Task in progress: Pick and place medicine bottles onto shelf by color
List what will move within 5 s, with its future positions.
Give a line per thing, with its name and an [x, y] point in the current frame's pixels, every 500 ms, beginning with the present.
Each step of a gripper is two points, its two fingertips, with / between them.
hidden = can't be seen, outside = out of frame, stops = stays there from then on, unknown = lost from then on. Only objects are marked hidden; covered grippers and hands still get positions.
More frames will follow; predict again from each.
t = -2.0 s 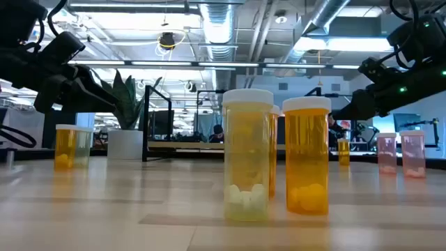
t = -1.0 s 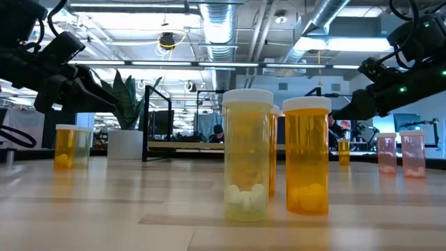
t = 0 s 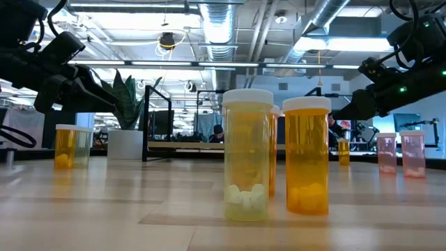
robot's left gripper: [118, 102]/[115, 110] [118, 102]/[115, 110] [118, 102]/[115, 110] [118, 102]/[115, 110] [118, 102]/[115, 110] [118, 102]/[115, 110] [118, 102]/[115, 110] [118, 105]/[115, 107] [117, 108]/[114, 106] [115, 111]/[117, 102] [112, 117]/[121, 95]

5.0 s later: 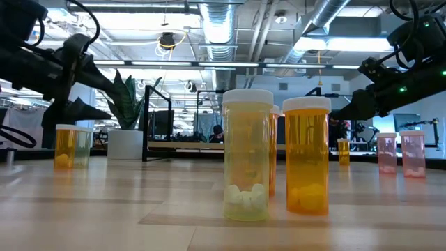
robot's left gripper: [112, 117]/[121, 95] [111, 118]/[120, 95] [111, 117]/[121, 95] [111, 118]/[123, 97] [91, 110]/[108, 91] [91, 113]/[108, 103] [91, 123]/[107, 119] [86, 122]/[104, 119] [77, 135]/[94, 137] [79, 138]/[91, 139] [82, 138]/[89, 139]

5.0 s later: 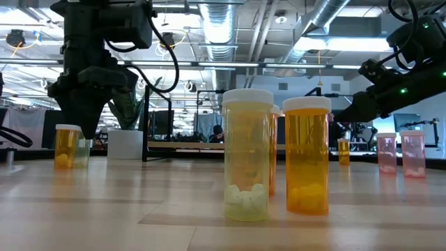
pale yellow pill bottle: [82, 148] [101, 136] [121, 125] [163, 114] [181, 114] [185, 115] [190, 114] [194, 118] [194, 133] [194, 139] [194, 139]
robot's left gripper: [82, 138]/[89, 139] [82, 139]/[86, 139] [123, 117]/[128, 116] [166, 109]/[169, 108] [182, 108]/[184, 108] [183, 109]/[182, 108] [192, 107]/[189, 108] [195, 113]/[192, 115] [193, 119]/[190, 119] [194, 120]/[193, 119] [191, 129]/[190, 129]

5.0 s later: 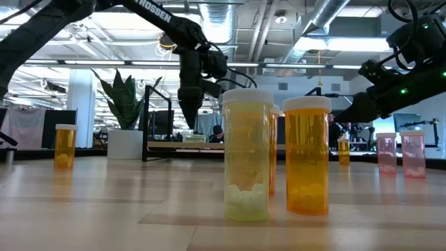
pale yellow pill bottle: [194, 139] [194, 139] [189, 129] [183, 119] [168, 111] [112, 111] [81, 113] [127, 112] [168, 111] [189, 109] [212, 103]
robot's left gripper: [191, 129]/[190, 129] [189, 139]/[188, 140] [188, 139]/[188, 140] [184, 127]/[185, 126] [160, 111]/[162, 107] [93, 99]/[97, 93] [68, 109]/[71, 105] [119, 109]/[121, 106] [159, 114]/[160, 112] [183, 114]/[185, 111] [206, 107]/[209, 104]
robot's right gripper: [332, 118]/[340, 116] [332, 118]/[340, 116] [332, 118]/[340, 116] [332, 118]/[340, 116] [332, 118]/[340, 116] [332, 118]/[340, 116] [332, 118]/[340, 116] [332, 118]/[340, 116] [332, 118]/[340, 116] [332, 118]/[340, 116] [322, 91]/[324, 104]

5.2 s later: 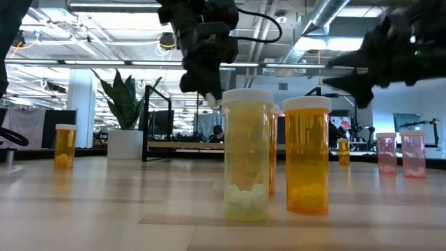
pale yellow pill bottle: [223, 100] [256, 75] [287, 50] [304, 13] [304, 15] [303, 16] [303, 15] [303, 15] [308, 15] [315, 14] [321, 13]
robot's left gripper: [217, 103]/[219, 99] [273, 66]/[276, 61] [291, 42]/[294, 36] [305, 10]/[309, 2] [304, 14]/[308, 7] [303, 17]/[306, 10] [302, 17]/[306, 10] [302, 17]/[307, 8] [298, 24]/[309, 6] [290, 37]/[300, 16] [292, 20]/outside
robot's right gripper: [328, 57]/[322, 76] [334, 24]/[324, 47] [326, 5]/[316, 30] outside/[303, 9] outside/[296, 5] outside/[296, 6] outside/[299, 4] outside/[300, 4] outside/[302, 5] [322, 19]/[321, 17] [314, 15]/[316, 3]

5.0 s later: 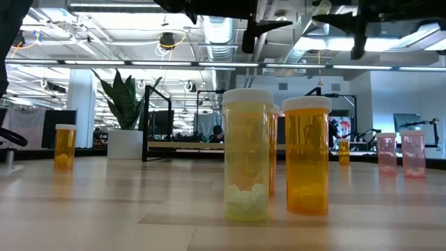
pale yellow pill bottle: [321, 13] [307, 8] [303, 10] [302, 14] hidden [300, 1] hidden hidden hidden hidden hidden
robot's left gripper: [292, 20]/outside [290, 23]/outside [292, 22]/outside [281, 38]/[284, 13] [289, 26]/outside [292, 12]/outside [293, 11]/outside outside outside outside outside
robot's right gripper: [314, 15]/[316, 3] [295, 17]/[295, 5] [293, 17]/[293, 5] [305, 20]/[304, 6] outside [315, 1]/outside outside outside outside outside outside

